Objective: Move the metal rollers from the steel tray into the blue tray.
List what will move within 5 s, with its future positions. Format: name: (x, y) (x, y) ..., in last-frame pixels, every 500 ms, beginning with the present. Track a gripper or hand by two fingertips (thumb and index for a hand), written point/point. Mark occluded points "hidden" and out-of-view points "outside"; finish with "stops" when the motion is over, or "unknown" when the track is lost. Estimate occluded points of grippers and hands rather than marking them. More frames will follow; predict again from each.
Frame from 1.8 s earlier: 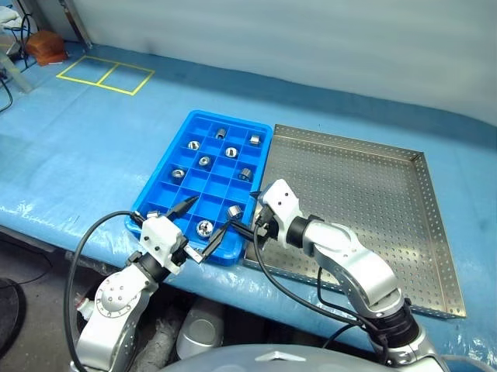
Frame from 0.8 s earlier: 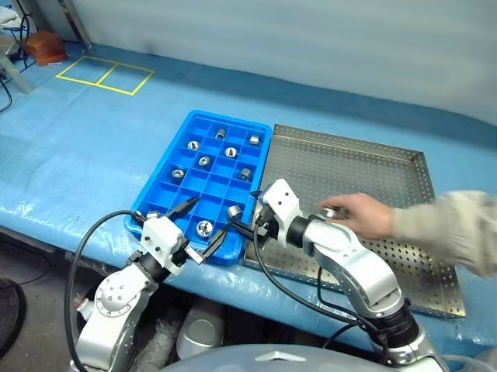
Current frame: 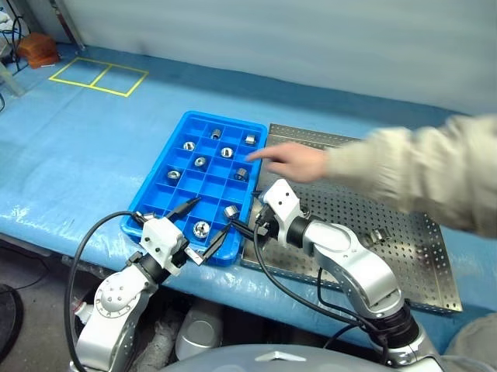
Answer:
shiny metal roller: (302, 211) (297, 209) hidden hidden (275, 207) (269, 205) (262, 203) (260, 203) (252, 188) (220, 162) (191, 179)
shiny metal roller: (379, 235) (384, 231) (392, 225) (398, 216) (394, 209) (381, 200) (372, 193) (369, 191) (366, 190) (366, 191) (379, 199)
left gripper: (200, 198)/(231, 225) (200, 198)/(231, 225) (204, 197)/(234, 225) (205, 192)/(235, 221) (197, 171)/(228, 199) (216, 151)/(246, 178) (254, 168)/(276, 197) (260, 187)/(275, 209) (252, 181)/(264, 196) (219, 154)/(235, 163) (186, 172)/(203, 178)
right gripper: (230, 220)/(251, 194) (230, 219)/(251, 194) (231, 219)/(251, 193) (235, 212)/(258, 188) (254, 197)/(281, 186) (286, 189)/(316, 188) (298, 192)/(329, 191) (296, 195)/(328, 194) (290, 195)/(322, 194) (272, 192)/(304, 188) (247, 199)/(278, 184)
human hand: (266, 166)/(245, 158) (211, 182)/(190, 177) (364, 224)/(356, 213) outside outside outside outside outside outside outside outside

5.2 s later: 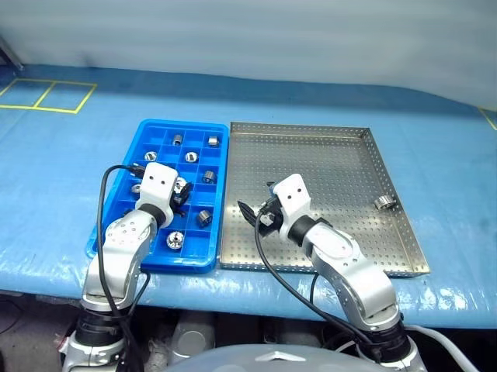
shiny metal roller: (179, 185) (161, 191) (158, 203) (170, 202) (166, 208) hidden hidden (126, 228) (108, 242) (83, 263) (76, 270)
shiny metal roller: (384, 202) (391, 206) (405, 216) (405, 216) (398, 211) (391, 207) (371, 195) (356, 186) (334, 177) (307, 166) (300, 164)
left gripper: (172, 180)/(191, 184) (153, 187)/(172, 189) (149, 199)/(169, 202) (162, 197)/(181, 200) (151, 192)/(185, 198) (178, 164)/(213, 177) (227, 157)/(256, 177) (269, 161)/(292, 184) (295, 153)/(319, 177) (302, 159)/(320, 178) (289, 163)/(303, 178)
right gripper: (238, 202)/(267, 183) (232, 206)/(260, 187) (230, 211)/(256, 190) (235, 211)/(260, 191) (238, 209)/(266, 191) (257, 198)/(290, 188) (289, 188)/(323, 188) (314, 192)/(350, 191) (324, 198)/(365, 202) (332, 201)/(375, 210) (332, 201)/(376, 210)
human hand: outside outside outside outside outside outside outside outside outside (457, 204)/(445, 196) (436, 224)/(427, 213)

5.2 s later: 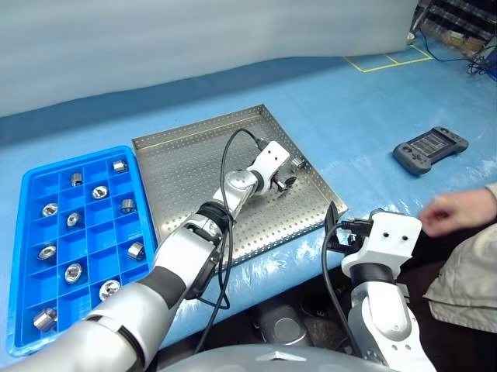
shiny metal roller: (74, 273) (61, 288) (56, 293) (63, 286) (67, 282) (79, 269) (99, 250) (119, 235) (136, 223) stops
shiny metal roller: (297, 164) (294, 146) (272, 187) (252, 206) hidden hidden (257, 201) (278, 203) (295, 206) stops
left gripper: (284, 165)/(296, 178) (283, 155)/(298, 168) (284, 142)/(303, 157) (283, 138)/(304, 155) (284, 130)/(309, 148) (267, 120)/(295, 139) (244, 126)/(274, 145) (234, 153)/(263, 172) (229, 177)/(256, 197) (238, 185)/(265, 208) (239, 186)/(267, 210)
right gripper: (332, 201)/(376, 210) (344, 203)/(388, 216) (341, 205)/(384, 216) (333, 204)/(376, 214) (330, 199)/(374, 209) (322, 193)/(364, 196) (308, 190)/(346, 186) (291, 193)/(322, 188) (278, 195)/(304, 190) (283, 200)/(305, 196) (288, 205)/(306, 202)
human hand: (427, 232)/(419, 219) (320, 165)/(316, 151) (271, 190)/(269, 177) (249, 209)/(252, 197) (343, 217)/(342, 204) outside outside outside outside outside outside

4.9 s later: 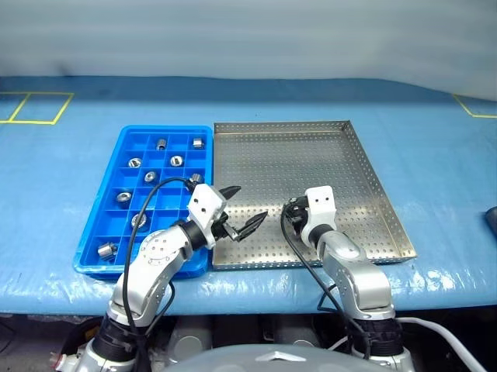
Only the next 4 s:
shiny metal roller: (139, 221) (152, 214) (169, 206) (191, 198) (208, 195) (215, 195) (187, 204) (159, 213) (142, 220)
shiny metal roller: (298, 209) (271, 192) (238, 172) (227, 170) (230, 174) (240, 181) hidden hidden (170, 202)
left gripper: (241, 187)/(268, 212) (213, 184)/(245, 205) (180, 182)/(217, 198) (174, 181)/(211, 198) (178, 183)/(216, 199) (185, 180)/(221, 199) (198, 172)/(232, 192) (211, 164)/(242, 186) (219, 161)/(248, 184)
right gripper: (289, 206)/(307, 203) (262, 193)/(279, 186) (230, 177)/(245, 165) (219, 177)/(235, 164) (222, 181)/(237, 168) (228, 186)/(248, 170) (247, 187)/(273, 176) (267, 189)/(298, 183) (277, 191)/(311, 188)

